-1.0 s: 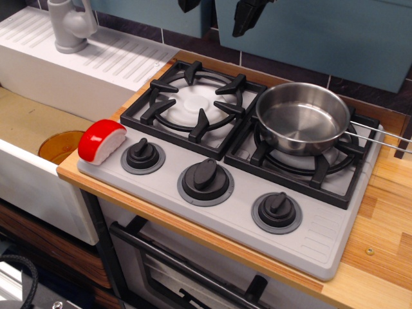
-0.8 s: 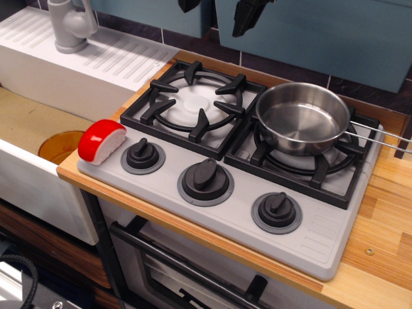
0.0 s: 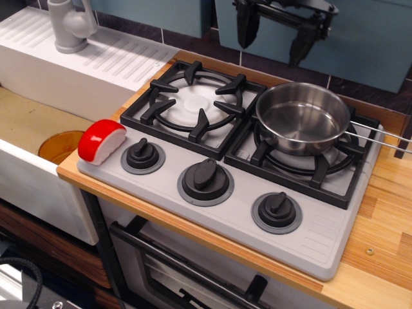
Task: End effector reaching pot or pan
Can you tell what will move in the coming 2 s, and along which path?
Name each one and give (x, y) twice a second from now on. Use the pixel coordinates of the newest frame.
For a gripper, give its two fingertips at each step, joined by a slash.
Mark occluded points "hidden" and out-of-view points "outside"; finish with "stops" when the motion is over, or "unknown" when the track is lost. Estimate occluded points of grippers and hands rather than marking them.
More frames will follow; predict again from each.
black robot gripper: (244, 48)/(292, 67) (231, 66)/(278, 84) (230, 97)/(278, 117) (238, 120)/(287, 137) (238, 127)/(286, 142)

